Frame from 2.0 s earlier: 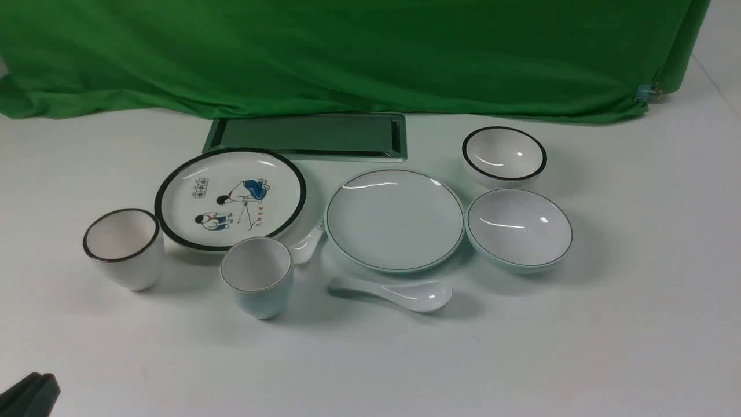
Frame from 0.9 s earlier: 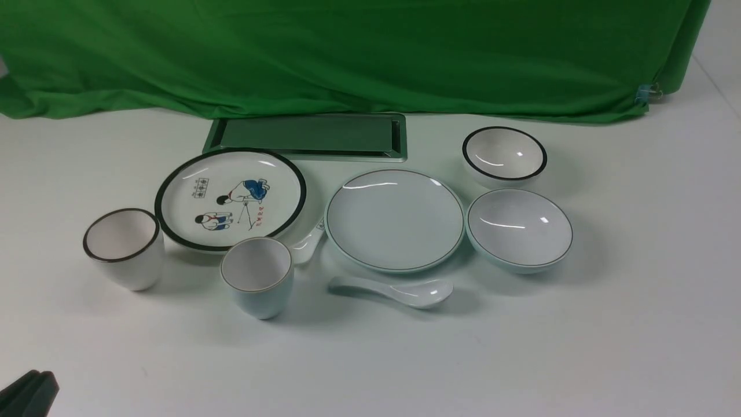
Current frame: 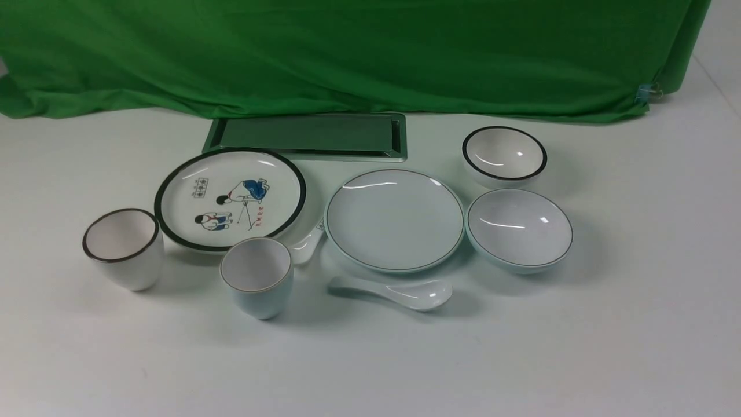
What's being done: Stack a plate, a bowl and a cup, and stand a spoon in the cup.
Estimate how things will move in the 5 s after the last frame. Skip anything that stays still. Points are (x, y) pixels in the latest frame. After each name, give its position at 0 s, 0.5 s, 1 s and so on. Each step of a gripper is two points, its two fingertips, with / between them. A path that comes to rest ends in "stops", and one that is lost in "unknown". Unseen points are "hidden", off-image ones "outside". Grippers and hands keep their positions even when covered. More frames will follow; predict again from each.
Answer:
pale blue bowl: (519, 231) (519, 231) (519, 229) (520, 226) (460, 184) (388, 201) (389, 204) stops
pale blue cup: (257, 278) (257, 278) (257, 278) (257, 278) (257, 278) (259, 280) (283, 268) (359, 179) (385, 188) (388, 195) (388, 195)
robot's left gripper: outside (18, 64)/(22, 64) (167, 249)/(169, 250) (206, 249)/(221, 253) (214, 236)/(261, 247) (223, 261)/(266, 272) (250, 262)/(256, 263) (345, 134)/(347, 135) (361, 177)/(369, 179) (286, 84)/(317, 97) (60, 205)/(60, 205)
robot's right gripper: outside outside (602, 233)/(639, 223) (558, 229)/(571, 227) (476, 150)/(481, 148) (426, 188)/(431, 186) (428, 198)/(451, 190) (459, 171)/(482, 157) (461, 176)/(484, 161) (416, 219)/(445, 194) (354, 298)/(371, 262)

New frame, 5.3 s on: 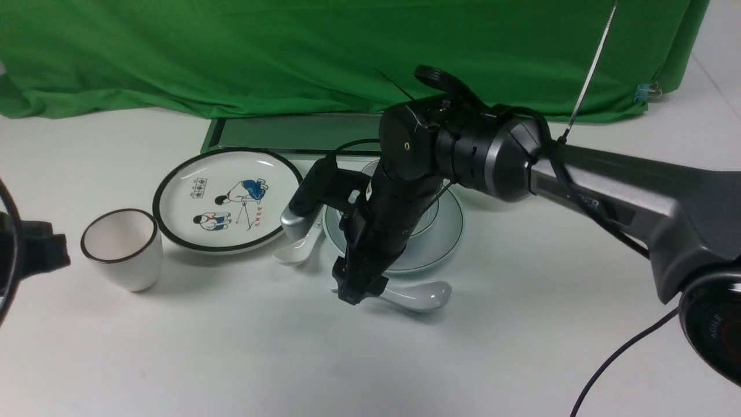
pale blue ceramic spoon: (394, 293) (394, 293) (394, 294) (394, 293) (394, 294) (358, 232) (370, 188) (375, 158) stops
robot's left gripper: (44, 235)/(44, 235) (38, 217)/(38, 217) (39, 215)/(39, 215) (40, 216)/(40, 216) (42, 217)/(42, 217) (44, 218)/(44, 218) (45, 219)/(45, 219) (29, 199)/(29, 199) outside outside outside
robot's right gripper: (348, 297)/(362, 261) (348, 285)/(356, 263) (325, 270)/(344, 242) (315, 289)/(332, 260) (349, 294)/(357, 276) (302, 203)/(309, 190) (346, 97)/(357, 87) (359, 110)/(380, 93) outside (719, 239)/(721, 237) (656, 410)/(657, 409)

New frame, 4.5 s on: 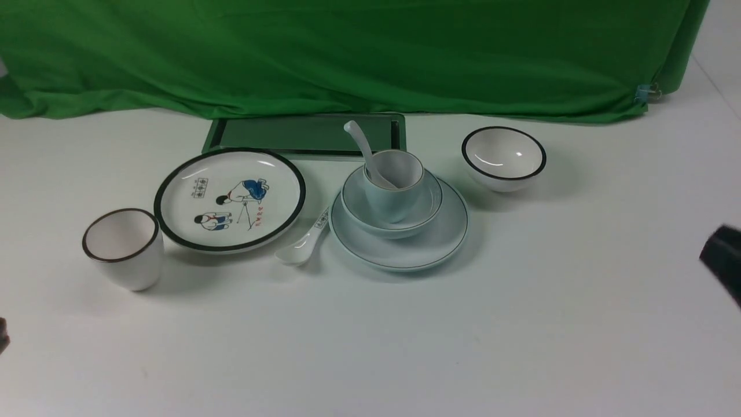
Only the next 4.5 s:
robot's left gripper: outside outside outside outside outside outside (1, 384)/(1, 384) stops
robot's right gripper: (719, 239)/(721, 237) (656, 410)/(657, 409) outside outside outside outside outside outside stops

